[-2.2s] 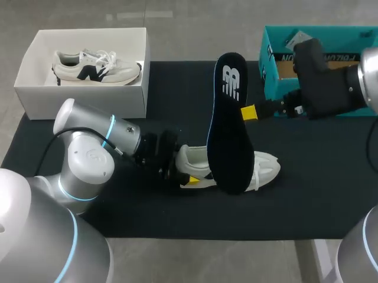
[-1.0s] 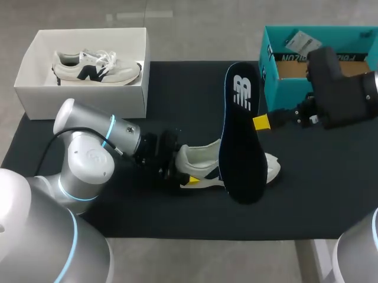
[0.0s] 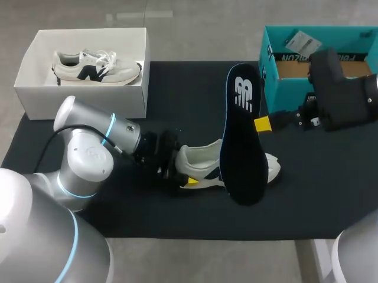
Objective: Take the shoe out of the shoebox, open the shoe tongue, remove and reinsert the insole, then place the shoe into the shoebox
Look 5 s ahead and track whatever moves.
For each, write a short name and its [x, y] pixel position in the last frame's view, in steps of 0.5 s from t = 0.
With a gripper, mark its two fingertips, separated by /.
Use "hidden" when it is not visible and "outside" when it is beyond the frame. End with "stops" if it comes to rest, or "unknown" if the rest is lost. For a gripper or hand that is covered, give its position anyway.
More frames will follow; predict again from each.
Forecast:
robot's left gripper: [198, 160]/[197, 183] [196, 157]/[194, 181] [194, 156]/[193, 180] [192, 149]/[191, 175] [189, 144]/[188, 171] [186, 139]/[185, 166] [187, 138]/[186, 165] [187, 139]/[186, 165] [187, 139]/[186, 165] [190, 139]/[189, 165] [206, 131]/[206, 158]

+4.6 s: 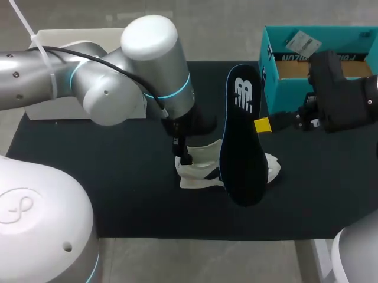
white sneaker: [226, 167] [226, 167] [226, 167] [226, 166] [225, 163] [223, 159] [222, 155] [216, 153] [210, 152] [207, 147] [206, 142]
robot's left gripper: [191, 137]/[190, 164] [210, 130]/[210, 156] [216, 131]/[216, 156] [222, 139]/[223, 152] [225, 152]/[225, 152] [223, 153]/[223, 153] [225, 148]/[225, 148] [216, 139]/[216, 139] [214, 138]/[213, 138] [211, 128]/[211, 128] [211, 127]/[210, 127]

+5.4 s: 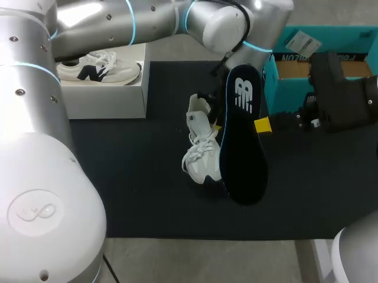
black and blue insole: [244, 138] [244, 138] [244, 138] [248, 135] [258, 126] [269, 118] [280, 97] [286, 77] [287, 66] [288, 58] [282, 52]
robot's left gripper: [210, 132]/[210, 132] [212, 137]/[212, 136] [221, 141]/[214, 139] [238, 126]/[211, 120] [246, 101]/[216, 100] [246, 90]/[216, 92] [245, 91]/[216, 93] [245, 91]/[216, 94] [253, 69]/[226, 83] [250, 53]/[229, 75] [252, 41]/[238, 66]
robot's right gripper: [256, 128]/[256, 128] [256, 128]/[256, 128] [256, 128]/[256, 128] [256, 128]/[256, 128] [256, 128]/[256, 128] [272, 118]/[272, 118] [300, 80]/[301, 80] [297, 72]/[297, 72] [310, 48]/[310, 48] [309, 45]/[309, 46] [295, 37]/[295, 37]

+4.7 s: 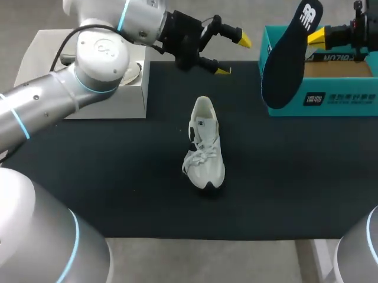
black and blue insole: [289, 55] [278, 51] [267, 47] [264, 48] [265, 48] [258, 51] [250, 48] [248, 52] [246, 55] [245, 52] [241, 47]
robot's left gripper: [249, 46]/[232, 69] [253, 42]/[241, 67] [257, 39]/[248, 64] [261, 52]/[257, 65] [261, 61]/[260, 62] [254, 57]/[254, 58] [245, 53]/[245, 54] [242, 54]/[242, 55] [241, 59]/[241, 60] [240, 56]/[240, 57] [236, 45]/[235, 47]
robot's right gripper: [307, 41]/[307, 41] [288, 35]/[288, 35] [280, 30]/[280, 30] [272, 30]/[272, 30] [272, 30]/[272, 32] [282, 12]/[284, 34] [292, 14]/[296, 39] [288, 19]/[291, 42] outside/[302, 21] [292, 1]/[300, 25] [290, 4]/[297, 28]

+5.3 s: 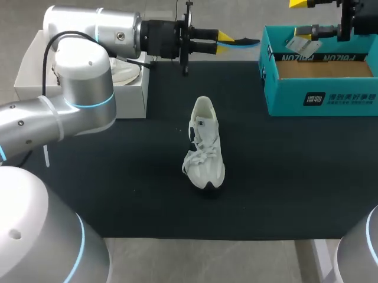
black and blue insole: [239, 43] [235, 29] [234, 28] [234, 33] [231, 34] [227, 35] [227, 44] [227, 50] [229, 51] [234, 52] [237, 55]
robot's left gripper: [233, 43]/[233, 44] [231, 26]/[231, 27] [228, 21]/[228, 22] [226, 20]/[225, 20] [225, 20]/[225, 20] [223, 17]/[223, 17] [222, 27]/[221, 27] [219, 30]/[219, 29] [225, 31]/[225, 30] [230, 33]/[230, 31] [232, 36]/[232, 35]
robot's right gripper: [289, 5]/[294, 31] [288, 7]/[292, 32] [284, 9]/[287, 34] [282, 11]/[285, 36] [281, 11]/[284, 36] [281, 9]/[284, 34] [279, 10]/[282, 35] [276, 13]/[285, 34] [275, 8]/[294, 23] [252, 6]/[282, 17] [241, 9]/[278, 14]

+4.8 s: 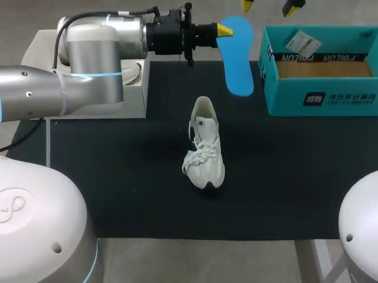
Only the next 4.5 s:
robot's right gripper: [244, 12]/[280, 16] [233, 11]/[272, 15] [224, 15]/[262, 17] [223, 16]/[261, 18] [223, 16]/[261, 18] [229, 10]/[266, 20] [248, 9]/[278, 29] [257, 15]/[277, 41] [264, 17]/[273, 45] [271, 33]/[269, 62]

